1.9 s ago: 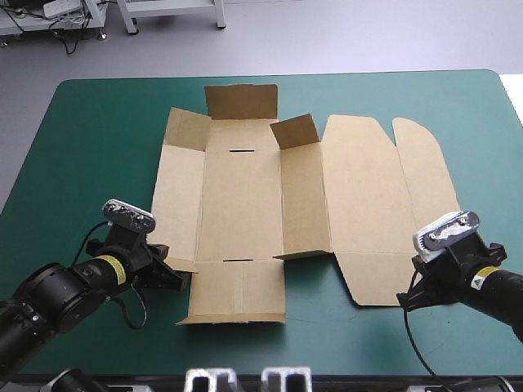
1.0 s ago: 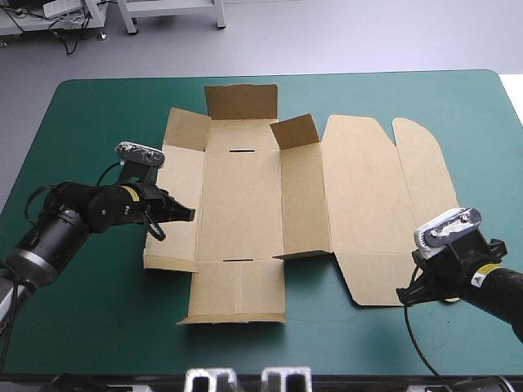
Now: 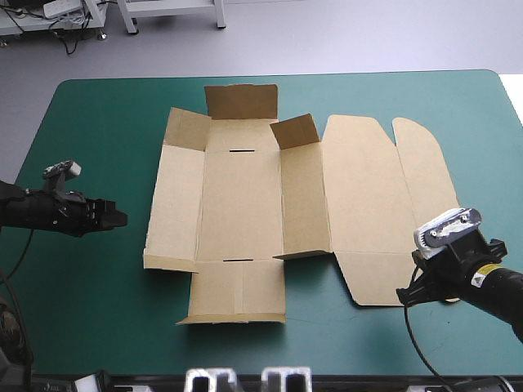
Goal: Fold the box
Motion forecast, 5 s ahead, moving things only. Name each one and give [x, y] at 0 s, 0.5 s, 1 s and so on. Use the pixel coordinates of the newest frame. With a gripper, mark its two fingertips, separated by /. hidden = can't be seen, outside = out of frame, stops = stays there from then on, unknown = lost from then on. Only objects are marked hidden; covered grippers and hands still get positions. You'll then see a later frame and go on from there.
brown cardboard box: [298, 204] [299, 204] [300, 203] [306, 201] [314, 208] [317, 223] [312, 232] [304, 241] [294, 252] [296, 256] [298, 258]
left gripper: [119, 223]/[127, 219] [144, 224]/[150, 220] [168, 226]/[174, 222] [180, 210]/[183, 207] [192, 186]/[196, 185] [211, 150]/[213, 153] [218, 149]/[220, 152] [221, 153]/[222, 157] [218, 165]/[219, 169] [225, 172]/[225, 177] [230, 176]/[230, 181]
right gripper: [425, 282]/[430, 278] [425, 282]/[430, 278] [425, 282]/[430, 278] [425, 282]/[430, 278] [422, 274]/[427, 270] [415, 238]/[419, 233] [418, 194]/[422, 189] [417, 149]/[420, 144] [409, 102]/[412, 98] [392, 96]/[396, 93] [381, 109]/[385, 106]

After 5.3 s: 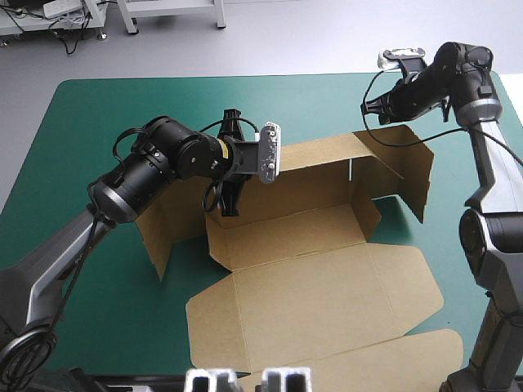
brown cardboard box: [298, 258] [296, 258] [296, 258] [299, 263] [299, 263] [299, 263] [299, 262] [299, 263] [300, 263] [304, 262] [309, 261]
left gripper: [230, 176]/[230, 181] [231, 174]/[231, 179] [231, 176]/[231, 181] [237, 183]/[237, 188] [238, 184]/[238, 189] [239, 185]/[239, 190] [240, 187]/[241, 196] [250, 190]/[254, 226] [246, 189]/[254, 244] [191, 173]/[206, 215] [137, 157]/[158, 186]
right gripper: [380, 122]/[384, 118] [381, 138]/[385, 135] [389, 161]/[392, 157] [380, 198]/[382, 193] [364, 212]/[365, 207] [355, 208]/[357, 203] [359, 191]/[366, 186] [359, 191]/[364, 187] [359, 191]/[364, 187] [365, 189]/[370, 186] [371, 188]/[376, 185]

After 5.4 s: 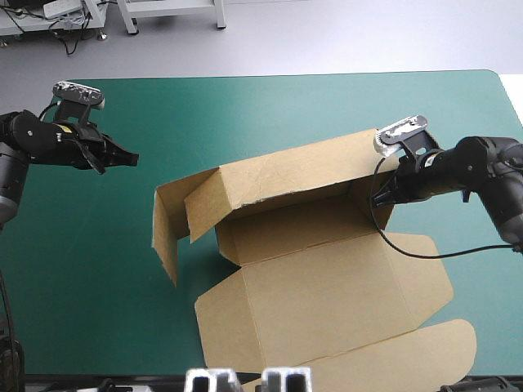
brown cardboard box: [312, 260] [320, 250] [311, 237] [309, 237] [309, 237] [313, 229] [323, 211] [318, 191] [306, 186] [321, 188] [332, 189]
left gripper: [96, 145]/[123, 164] [95, 145]/[121, 164] [95, 146]/[121, 165] [94, 157]/[119, 179] [93, 161]/[119, 182] [86, 155]/[109, 172] [69, 152]/[83, 160] [96, 150]/[104, 153] [146, 148]/[151, 150] [189, 136]/[191, 139] [220, 126]/[220, 132]
right gripper: [376, 187]/[381, 184] [371, 162]/[377, 159] [350, 145]/[359, 143] [344, 127]/[372, 123] [350, 160]/[374, 156] [363, 165]/[375, 162] [385, 149]/[394, 145] [393, 122]/[399, 118] [388, 115]/[394, 112] stops

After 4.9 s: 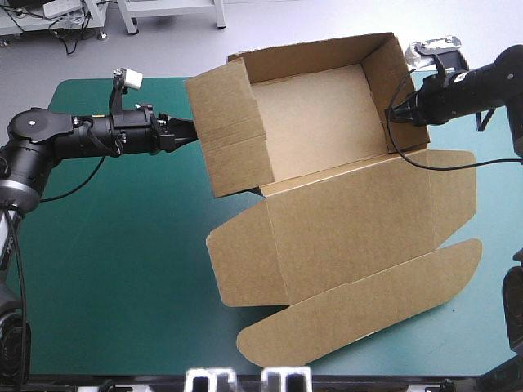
brown cardboard box: [335, 189] [325, 187] [316, 184] [304, 178] [312, 196] [311, 225] [308, 246] [303, 254] [303, 255] [303, 254] [298, 256]
left gripper: [219, 125]/[219, 131] [224, 128]/[224, 134] [230, 130]/[230, 136] [231, 122]/[236, 127] [212, 137]/[231, 142] [218, 157]/[231, 163] [223, 171]/[232, 176] [222, 175]/[231, 181] [214, 178]/[233, 189] [207, 168]/[234, 182] [200, 146]/[228, 161]
right gripper: [395, 118]/[400, 114] [379, 116]/[385, 113] [364, 115]/[371, 112] [357, 113]/[364, 110] [357, 127]/[364, 124] [357, 156]/[363, 153] [356, 178]/[362, 176] [351, 190]/[361, 186] [340, 189]/[365, 182] [337, 180]/[372, 171] [344, 172]/[379, 162]

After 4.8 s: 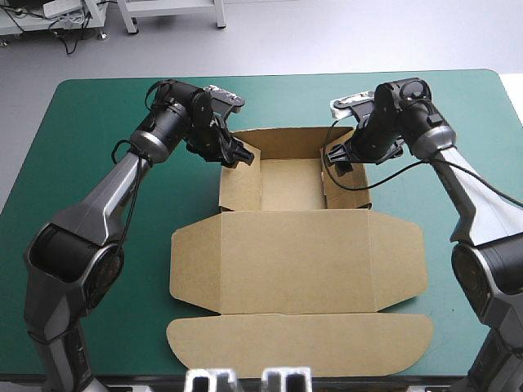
brown cardboard box: [298, 256] [298, 256] [298, 256] [296, 252] [307, 232] [379, 197] [440, 193] [456, 194] stops
left gripper: [204, 153]/[232, 167] [193, 140]/[220, 155] [162, 173]/[186, 193] [151, 212]/[175, 232] [150, 213]/[174, 233] [149, 212]/[173, 232] [149, 212]/[173, 232] [149, 211]/[174, 231] [151, 210]/[176, 229] [153, 208]/[178, 227] [157, 216]/[182, 234]
right gripper: [341, 175]/[376, 165] [348, 169]/[383, 159] [343, 174]/[376, 165] [343, 187]/[365, 181] [371, 177]/[379, 175] [454, 156]/[461, 155] outside outside outside outside [424, 157]/[453, 144]

